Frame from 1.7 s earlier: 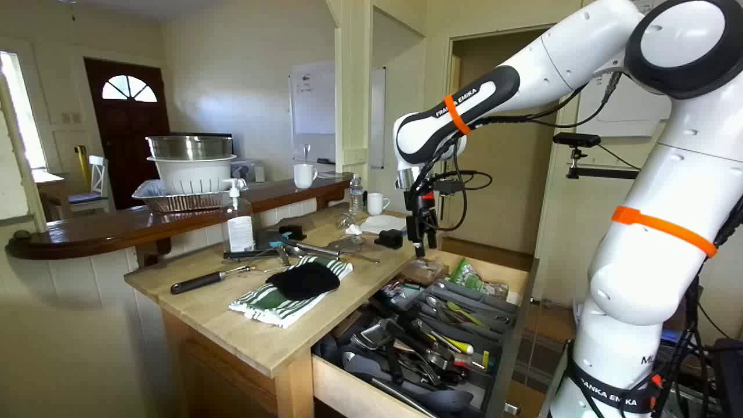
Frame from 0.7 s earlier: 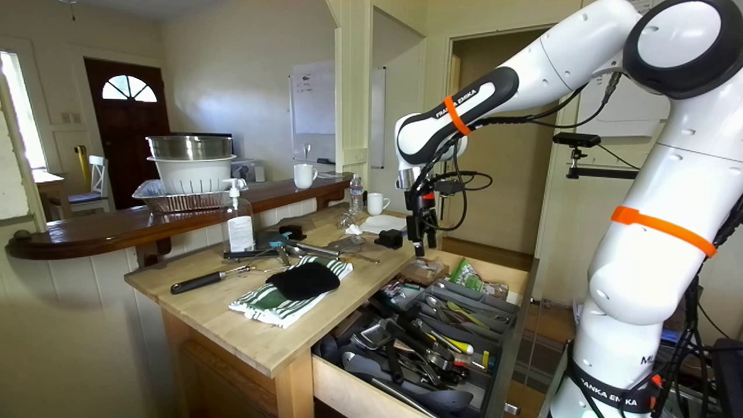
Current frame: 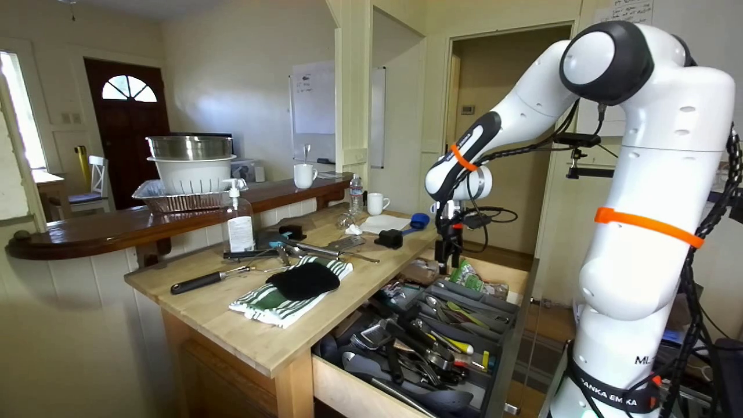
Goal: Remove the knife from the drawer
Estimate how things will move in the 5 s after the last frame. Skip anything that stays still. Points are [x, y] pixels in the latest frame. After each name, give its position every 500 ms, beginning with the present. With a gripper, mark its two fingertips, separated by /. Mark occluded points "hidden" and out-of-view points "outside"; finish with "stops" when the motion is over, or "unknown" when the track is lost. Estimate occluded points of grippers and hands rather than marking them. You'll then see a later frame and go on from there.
gripper: [455, 268]/[444, 276] [462, 277]/[451, 284] [461, 277]/[449, 284] [465, 287]/[451, 294] [467, 290]/[452, 298] [467, 292]/[451, 301] [467, 300]/[453, 308] [467, 305]/[457, 311] [470, 308]/[462, 312] stops

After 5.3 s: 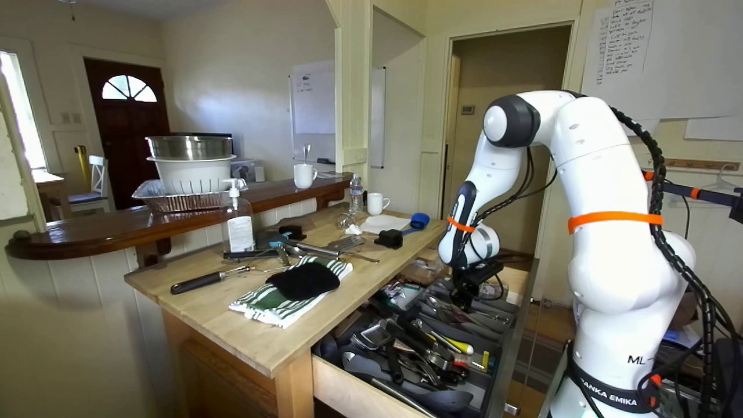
silver table knife: [467, 312] [467, 312] [467, 312] [471, 307] [475, 289] [478, 270] [477, 260] [465, 235] [434, 219] [403, 202] [379, 191]
gripper: [467, 311]/[464, 314] [466, 313]/[465, 314] [468, 316]/[468, 316] [474, 315]/[474, 315] [479, 299]/[479, 299] [480, 274]/[480, 274] [481, 275]/[481, 275] [470, 233]/[470, 233] [429, 185]/[429, 185] [399, 185]/[399, 185] [381, 198]/[381, 198]

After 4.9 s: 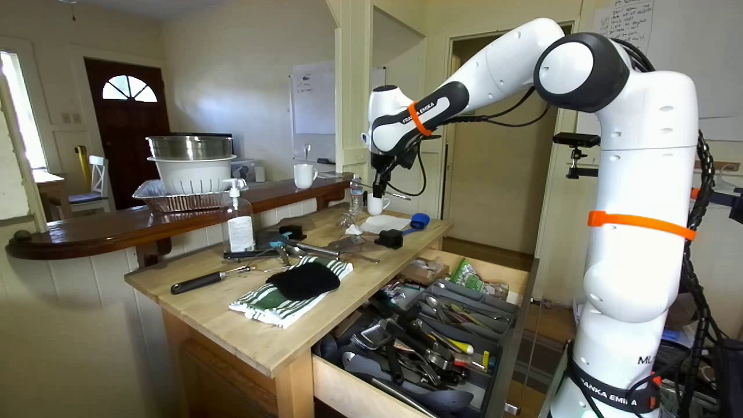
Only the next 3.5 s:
silver table knife: [380, 190] [374, 195] [358, 207] [350, 224] [351, 234] [355, 241] [357, 247] [358, 250]
gripper: [382, 198]/[382, 198] [376, 203]/[376, 203] [362, 216]/[362, 216] [354, 239]/[354, 239] [358, 246]/[358, 246] [363, 253]/[363, 253] [364, 251]/[360, 254] [369, 247]/[359, 254]

